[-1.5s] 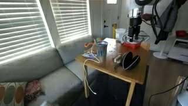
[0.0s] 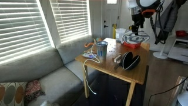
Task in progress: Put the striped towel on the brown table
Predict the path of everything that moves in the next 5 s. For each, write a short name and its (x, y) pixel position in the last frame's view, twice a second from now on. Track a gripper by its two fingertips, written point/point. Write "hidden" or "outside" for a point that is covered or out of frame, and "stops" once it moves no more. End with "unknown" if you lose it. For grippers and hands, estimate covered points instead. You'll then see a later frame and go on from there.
grey and white striped towel: (136, 37) (136, 37) (135, 37) (135, 37) (135, 37) (136, 36) (136, 34) (136, 36) (135, 37) (135, 35) (135, 31)
red woven basket: (132, 43) (132, 43) (132, 43) (133, 43) (133, 43) (133, 41) (133, 38) (133, 41) stops
gripper: (142, 28)/(137, 35) (142, 28)/(137, 35) (136, 32)/(131, 38) (135, 35)/(130, 41) (134, 38)/(132, 41) (134, 37)/(133, 38) (135, 33)/(134, 34) (135, 36)/(134, 37) (134, 35)/(133, 39) (133, 35)/(133, 36) (135, 26)/(135, 26)

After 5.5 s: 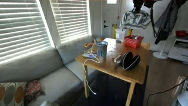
grey and white striped towel: (135, 20) (125, 18) (118, 24) (113, 29) (111, 31) (111, 32) (107, 34) (103, 39) (102, 42) stops
gripper: (138, 11)/(138, 12) (128, 8)/(128, 9) (118, 16)/(118, 17) (114, 22)/(114, 23) (112, 24)/(112, 25) (112, 25)/(112, 26) (108, 28)/(108, 29) (104, 33)/(104, 34) (103, 41)/(102, 41) (103, 44)/(103, 44) (105, 43)/(105, 43)

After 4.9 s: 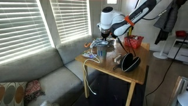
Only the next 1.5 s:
gripper: (104, 43)/(104, 44) (105, 41)/(105, 43) (108, 36)/(106, 40) (115, 33)/(112, 37)

